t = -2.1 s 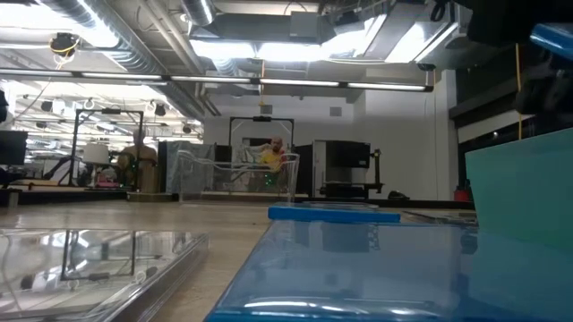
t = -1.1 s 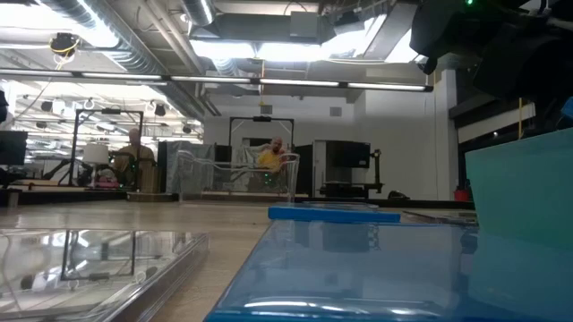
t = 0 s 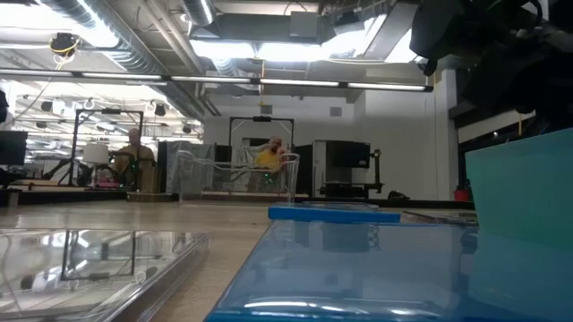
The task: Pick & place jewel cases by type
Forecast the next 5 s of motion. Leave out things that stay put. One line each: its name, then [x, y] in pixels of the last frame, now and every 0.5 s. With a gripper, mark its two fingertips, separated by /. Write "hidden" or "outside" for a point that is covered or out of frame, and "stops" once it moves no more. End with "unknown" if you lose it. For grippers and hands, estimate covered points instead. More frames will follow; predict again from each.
robot's left gripper: outside outside outside outside outside outside outside outside [242, 57]/[249, 53] [246, 119]/[254, 113] [256, 140]/[266, 131]
robot's right gripper: outside outside outside [550, 115]/[529, 134] [446, 31]/[444, 47] outside [392, 38]/[391, 40] [380, 108]/[380, 108] [374, 167]/[374, 167] [386, 203]/[386, 203] [379, 214]/[379, 214]

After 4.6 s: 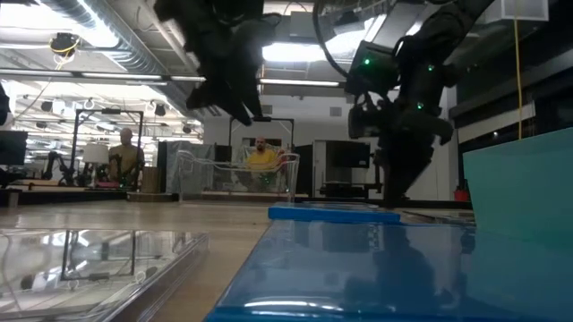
blue disc case: [333, 213] [327, 213] [324, 213] [323, 213] [322, 210] [323, 198] [324, 194] [323, 178] [318, 156] [308, 94] [293, 33]
robot's left gripper: [250, 125]/[258, 118] [261, 141]/[270, 131] [253, 165]/[263, 153] [240, 190]/[261, 171] [269, 220]/[292, 195] [294, 208]/[315, 182] [296, 205]/[312, 186] [311, 185]/[313, 182] [311, 150]/[312, 148] [303, 94]/[304, 93] [286, 17]/[287, 16]
robot's right gripper: [387, 209]/[387, 209] [373, 211]/[373, 211] [372, 210]/[372, 210] [377, 222]/[377, 222] [372, 220]/[372, 220] [371, 220]/[371, 220] [372, 220]/[372, 220] [374, 221]/[374, 221] [372, 181]/[372, 181] [386, 113]/[386, 113] [418, 25]/[418, 25]

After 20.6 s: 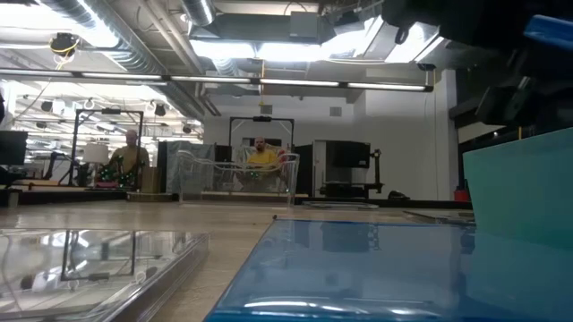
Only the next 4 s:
blue disc case: [559, 50] [560, 73] [560, 97] [561, 120] hidden hidden hidden hidden hidden
robot's left gripper: outside outside outside outside outside outside outside outside [318, 40]/[325, 25]
robot's right gripper: outside outside outside outside outside outside [399, 69]/[392, 74] [393, 21]/[394, 27] [421, 24]/[421, 32]

